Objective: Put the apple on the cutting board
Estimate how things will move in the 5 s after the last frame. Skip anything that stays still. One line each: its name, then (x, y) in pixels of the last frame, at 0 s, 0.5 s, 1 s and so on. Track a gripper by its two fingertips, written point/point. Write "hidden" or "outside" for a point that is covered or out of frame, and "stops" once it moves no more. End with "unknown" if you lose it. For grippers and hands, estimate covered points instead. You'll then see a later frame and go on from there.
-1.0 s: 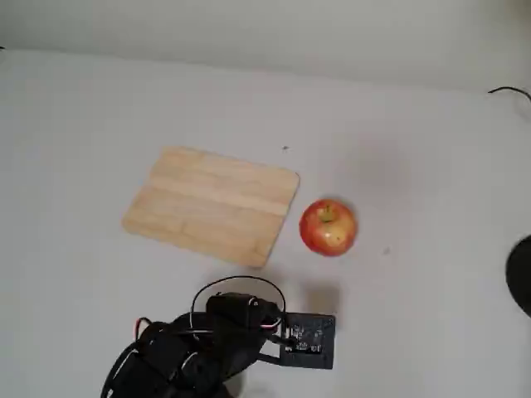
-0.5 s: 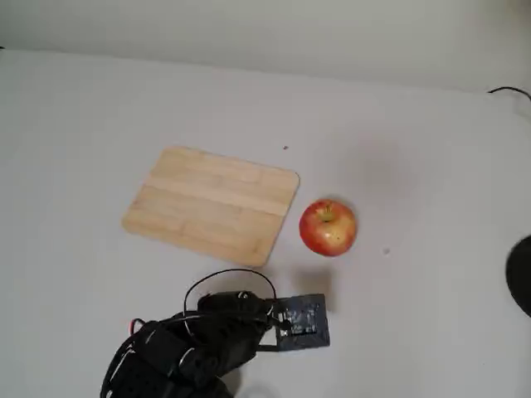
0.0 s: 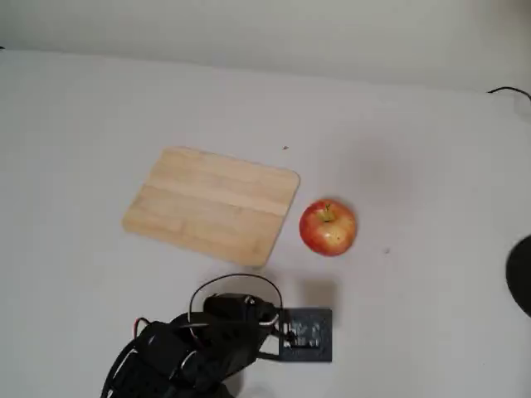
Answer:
red and yellow apple: (329, 227) (329, 227) (329, 227) (329, 227) (329, 227) (329, 227) (330, 226) (331, 226) (316, 218) (250, 172) (198, 167)
black robot gripper: (265, 303)/(263, 310) (269, 307)/(265, 313) (262, 262)/(260, 269) (290, 179)/(286, 187) (327, 179)/(312, 226) (339, 196)/(315, 246) (342, 201)/(320, 250) (342, 201)/(321, 250) (325, 193)/(305, 243) (248, 148)/(242, 200) (192, 143)/(197, 195)

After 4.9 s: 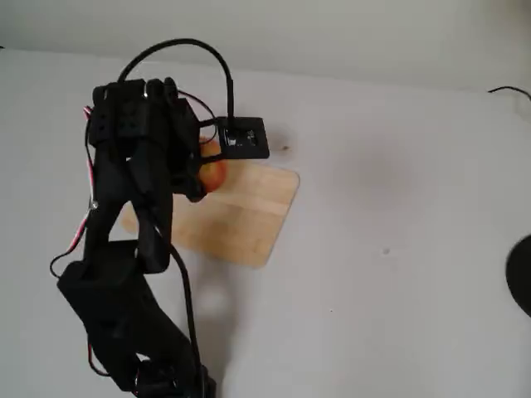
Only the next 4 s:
red and yellow apple: (198, 165) (197, 174) (196, 182) stops
black robot gripper: (192, 141)/(197, 193) (192, 150)/(196, 201) (192, 158)/(194, 209) (189, 159)/(192, 217) (183, 154)/(187, 215) (196, 139)/(200, 187) (226, 185)/(227, 205) (251, 261)/(248, 273) (264, 295)/(261, 305)

